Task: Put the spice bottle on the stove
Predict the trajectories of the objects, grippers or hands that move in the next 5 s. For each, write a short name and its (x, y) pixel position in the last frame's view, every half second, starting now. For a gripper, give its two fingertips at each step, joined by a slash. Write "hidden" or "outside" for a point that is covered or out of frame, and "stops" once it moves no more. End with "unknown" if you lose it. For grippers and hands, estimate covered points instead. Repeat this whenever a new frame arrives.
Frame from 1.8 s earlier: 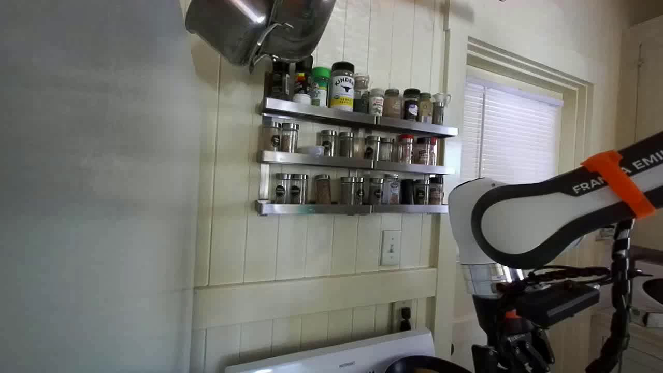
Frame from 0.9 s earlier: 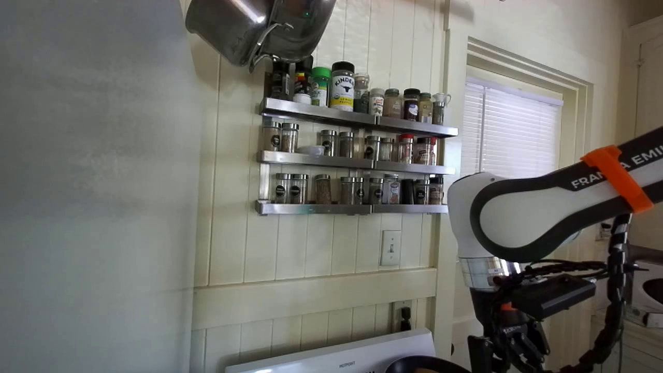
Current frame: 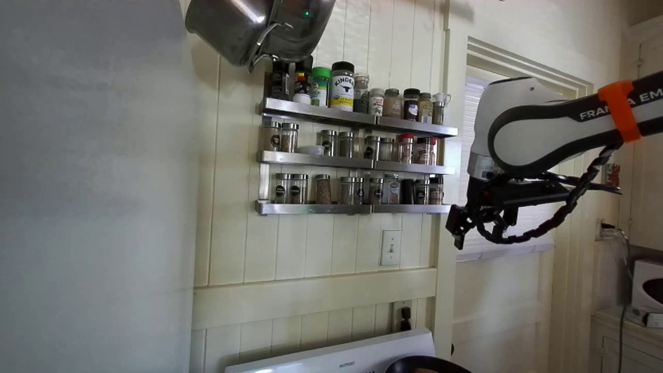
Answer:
gripper: (494, 242)/(460, 248) (472, 194)/(441, 196) (468, 192)/(438, 194) (445, 172)/(418, 172) (427, 162)/(402, 162) (418, 153)/(394, 152) (413, 154)/(391, 154) (406, 157)/(394, 157) (410, 149)/(397, 148) (411, 149)/(399, 149) (418, 155)/(404, 155)

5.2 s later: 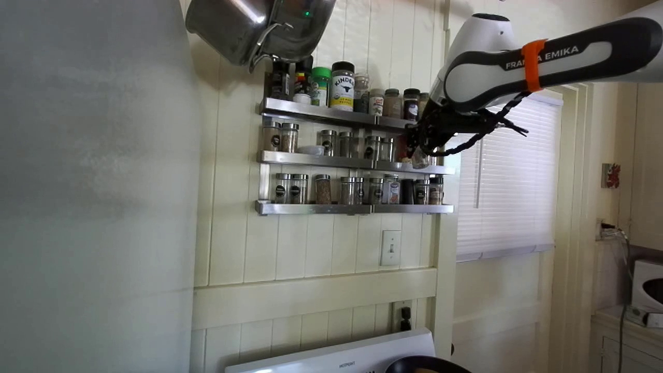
clear glass spice bottle with silver lid: (417, 154) (438, 177) (462, 209) (488, 246) (495, 267) (484, 298) (489, 325) (489, 340) (483, 333) (477, 328) (468, 329)
gripper: (424, 156)/(410, 157) (440, 173)/(426, 172) (472, 218)/(459, 216) (509, 272)/(494, 267) (506, 272)/(491, 267) (491, 311)/(475, 301) (502, 347)/(482, 333) (505, 360)/(481, 345) (494, 350)/(470, 336) (492, 343)/(469, 329) (483, 346)/(460, 331)

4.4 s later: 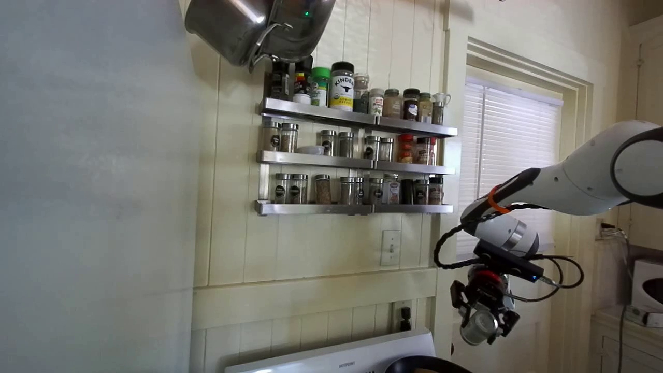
clear glass spice bottle with silver lid: (479, 327) (470, 329) (460, 331) (466, 335) (488, 332) (504, 306) (493, 269) (465, 230) (437, 191) (424, 173) (422, 169)
gripper: (490, 342)/(467, 328) (489, 347)/(466, 333) (464, 344)/(444, 329) (468, 351)/(448, 338) (502, 345)/(479, 336) (519, 320)/(495, 315) (517, 277)/(495, 276) (491, 234)/(473, 235) (445, 193)/(431, 195) (430, 174)/(416, 175) (429, 172)/(416, 173)

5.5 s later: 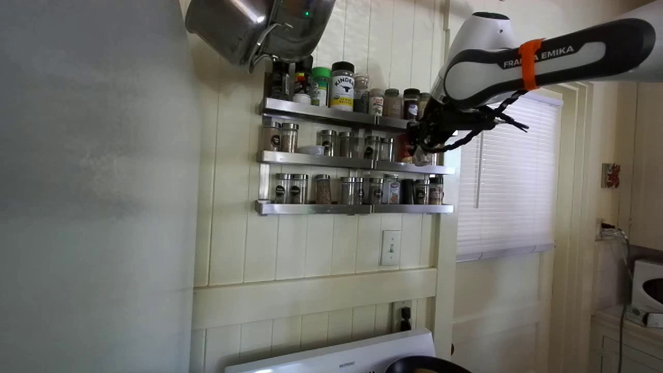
clear glass spice bottle with silver lid: (418, 152) (418, 154) (412, 149) (408, 148) stops
gripper: (425, 154)/(412, 155) (423, 158)/(410, 158) (419, 152)/(406, 152) (415, 151)/(402, 151) (408, 148)/(395, 148) (405, 149)/(392, 149) (411, 148)/(398, 149) stops

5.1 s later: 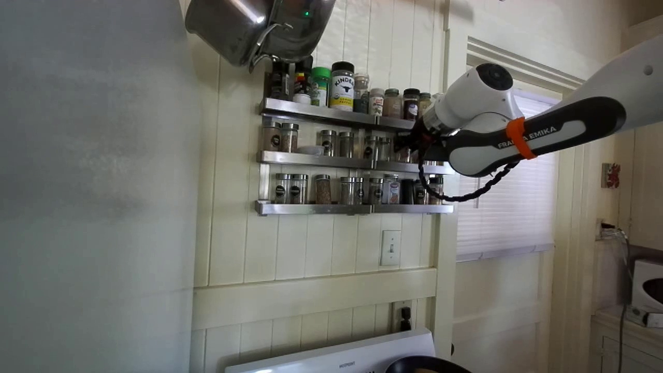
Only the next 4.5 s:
gripper: (408, 151)/(396, 150) (407, 155)/(395, 154) (407, 157)/(392, 155) (416, 162)/(390, 159) (419, 159)/(392, 155) (423, 152)/(404, 150) (413, 149)/(411, 149) (411, 146)/(411, 146) (405, 149)/(405, 149) (410, 154)/(409, 154)

